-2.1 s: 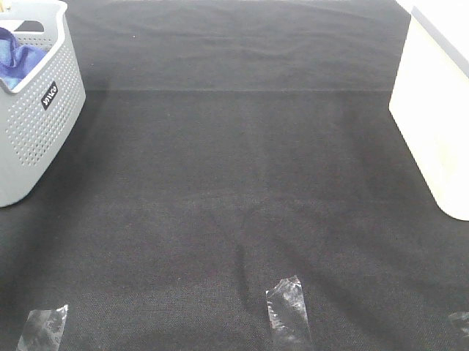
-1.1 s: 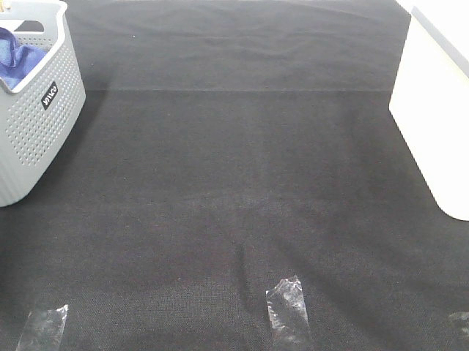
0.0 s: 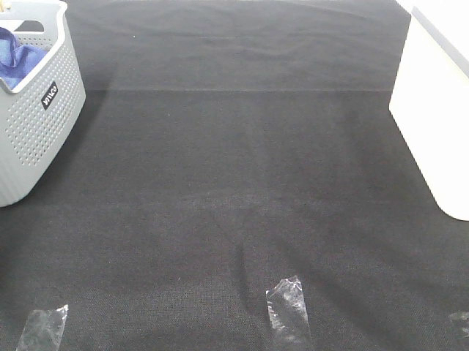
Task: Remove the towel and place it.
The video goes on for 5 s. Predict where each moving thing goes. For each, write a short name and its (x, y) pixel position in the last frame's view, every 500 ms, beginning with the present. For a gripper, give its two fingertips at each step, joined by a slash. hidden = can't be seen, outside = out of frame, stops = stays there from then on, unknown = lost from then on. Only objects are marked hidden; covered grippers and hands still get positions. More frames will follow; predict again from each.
blue towel: (16, 61) (16, 61) (16, 61) (16, 57) (18, 51) (36, 40) (55, 29) (81, 31) (110, 38) (131, 43) (133, 42)
right gripper: outside outside outside outside outside outside outside outside outside (218, 26)/(222, 24) (201, 52)/(219, 45)

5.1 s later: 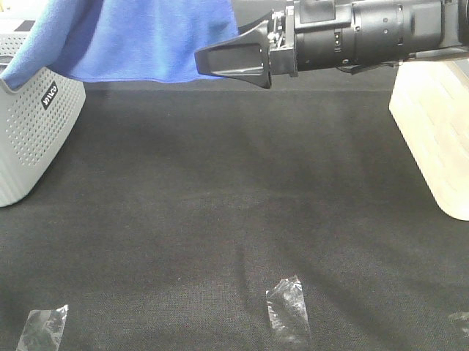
blue towel: (133, 41) (139, 43) (145, 45) (151, 42) (156, 44) (218, 64) (257, 61) (236, 55) (230, 48) (227, 52) (225, 59)
right gripper: (196, 61)/(218, 51) (202, 68)/(225, 57) (214, 64)/(221, 60) (226, 68)/(229, 64) outside outside outside outside outside outside outside

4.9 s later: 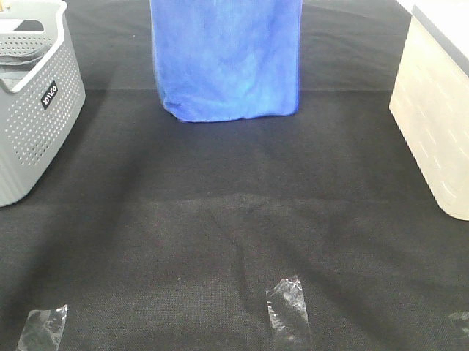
blue towel: (226, 59) (222, 59) (218, 60) (213, 61) (206, 73) (208, 100) (212, 144) (214, 196) (217, 248) stops

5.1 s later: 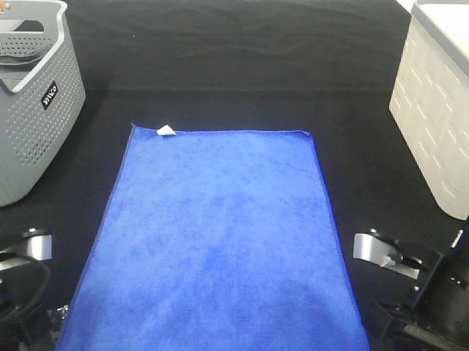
left gripper: outside outside outside outside (86, 323)/(15, 328) (118, 193)/(57, 187) (140, 115)/(89, 112) (141, 121)/(99, 124) (140, 130)/(101, 134) (142, 142)/(105, 145) (142, 145)/(106, 147)
right gripper: outside outside outside outside (344, 282)/(396, 278) (356, 150)/(402, 152) (333, 89)/(375, 94) (313, 99)/(353, 105) (305, 126)/(343, 131) (299, 138)/(336, 142) (298, 139)/(335, 143)

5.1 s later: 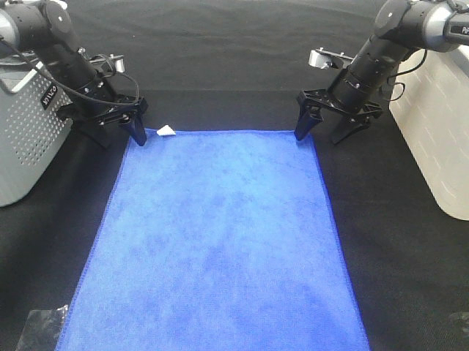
blue towel: (218, 251) (218, 251) (218, 251) (218, 250) (218, 245) (218, 233) (217, 220) (216, 211) (216, 219) (215, 226) (215, 229)
left gripper: (142, 145)/(106, 147) (148, 145)/(124, 147) (153, 146)/(141, 147) (157, 146)/(153, 147) (157, 131)/(153, 132) (158, 96)/(155, 97) (158, 70)/(155, 71) (156, 57)/(152, 57) (158, 73)/(154, 74) (160, 87)/(156, 88) (160, 94)/(157, 94)
right gripper: (298, 139)/(335, 143) (297, 140)/(321, 143) (296, 142)/(308, 143) (296, 140)/(300, 141) (297, 125)/(300, 126) (297, 97)/(300, 98) (298, 68)/(302, 69) (300, 55)/(304, 56) (297, 76)/(301, 76) (295, 91)/(299, 92) (295, 94)/(298, 95)

